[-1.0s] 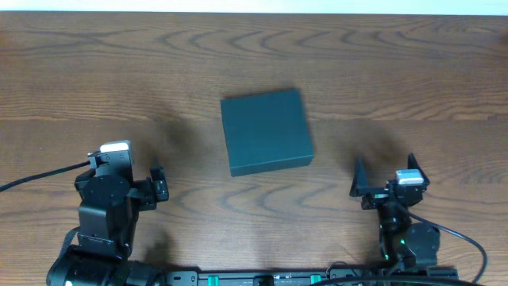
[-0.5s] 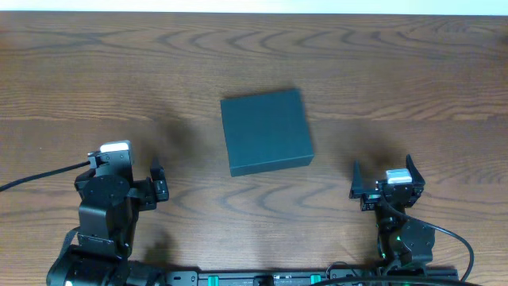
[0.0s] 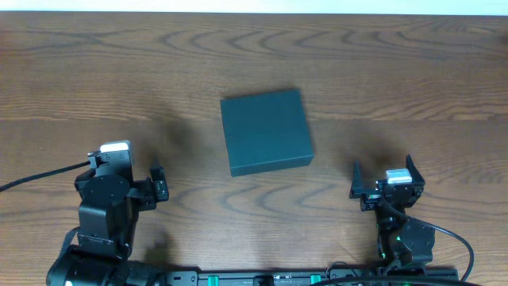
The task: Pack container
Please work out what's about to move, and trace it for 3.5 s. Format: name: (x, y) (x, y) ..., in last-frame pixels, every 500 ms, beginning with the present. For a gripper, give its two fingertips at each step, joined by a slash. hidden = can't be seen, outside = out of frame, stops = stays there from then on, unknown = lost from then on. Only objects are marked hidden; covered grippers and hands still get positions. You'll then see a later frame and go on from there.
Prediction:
robot's left gripper: (105, 164)/(155, 159) (105, 164)/(155, 160) (113, 174)/(161, 172) (141, 160)/(184, 165) stops

